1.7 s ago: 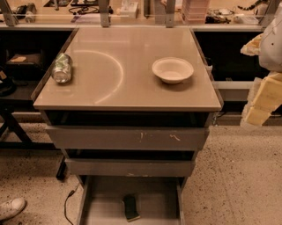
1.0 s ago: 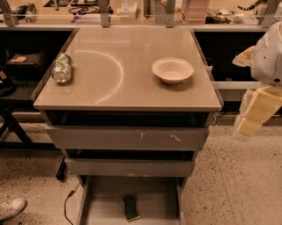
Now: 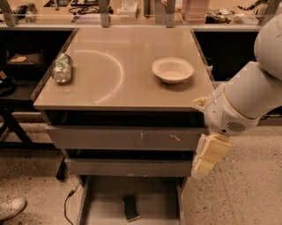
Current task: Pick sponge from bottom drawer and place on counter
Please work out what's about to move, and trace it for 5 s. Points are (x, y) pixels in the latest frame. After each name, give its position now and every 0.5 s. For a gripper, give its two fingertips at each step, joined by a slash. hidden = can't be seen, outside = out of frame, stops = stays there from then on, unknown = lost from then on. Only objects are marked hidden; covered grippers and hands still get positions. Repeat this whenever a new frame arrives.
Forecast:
robot gripper with yellow fingers: (192, 104)/(197, 177) (173, 129)/(175, 201) (156, 155)/(154, 223) (154, 157)/(153, 223) (152, 162)/(151, 223) (150, 170)/(149, 223) (147, 178)/(147, 223) (149, 180)/(148, 223) (155, 184)/(153, 223) (154, 185)/(152, 223) (149, 185)/(148, 223)

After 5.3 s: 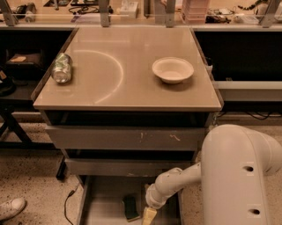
robot gripper with yellow fingers: (145, 185)/(145, 223) (143, 186)/(143, 223) (137, 188)/(137, 223) (132, 189)/(133, 223) (132, 190)/(133, 223) (133, 191)/(134, 223) (130, 191)/(133, 223) (127, 190)/(130, 223) (126, 190)/(130, 223) (126, 192)/(130, 223) (125, 194)/(129, 223)

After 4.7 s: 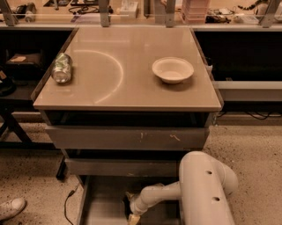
green and yellow sponge: (131, 208) (131, 209) (130, 209) (130, 210) (130, 210) (131, 211) (134, 211) (139, 212) (140, 213) (139, 214) (137, 212)
robot gripper with yellow fingers: (126, 192)/(130, 223) (125, 195)/(129, 223) (124, 198)/(127, 223) (124, 200)/(126, 223) (124, 200)/(126, 223) (125, 200)/(127, 223) (129, 200)/(130, 223) (134, 200)/(135, 223) (135, 200)/(136, 223) (134, 201)/(136, 223) (131, 199)/(134, 223)

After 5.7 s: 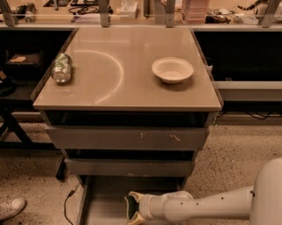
green and yellow sponge: (133, 207) (125, 197) (123, 192) (123, 190) (119, 185) (114, 178) (111, 174) (109, 171) (107, 158) (106, 143) (105, 126)
robot gripper with yellow fingers: (128, 194)/(129, 223) (120, 183)/(120, 214) (118, 178)/(118, 209) (118, 175)/(118, 207) (114, 170)/(114, 203) (107, 162)/(109, 197) (103, 157)/(106, 194) (101, 153)/(105, 191) (98, 140)/(103, 179) (95, 123)/(103, 165) (93, 106)/(103, 149)

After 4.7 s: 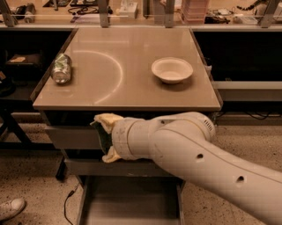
green and yellow sponge: (105, 138) (105, 120) (106, 103) (104, 91) (103, 80) (105, 73) (108, 71) (110, 72) (110, 72) (111, 75) (114, 83)
robot gripper with yellow fingers: (94, 118)/(103, 160) (93, 101)/(103, 143) (92, 86)/(104, 126) (91, 74)/(103, 113) (89, 65)/(102, 101) (91, 58)/(104, 93) (94, 57)/(107, 90) (96, 58)/(108, 89) (96, 58)/(108, 89) (96, 54)/(111, 90) (98, 44)/(118, 95)

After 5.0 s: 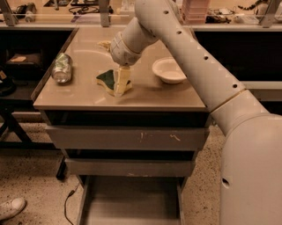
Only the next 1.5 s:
robot gripper with yellow fingers: (98, 44)/(118, 95) (97, 37)/(117, 91) (91, 15)/(115, 63) (87, 0)/(113, 40)

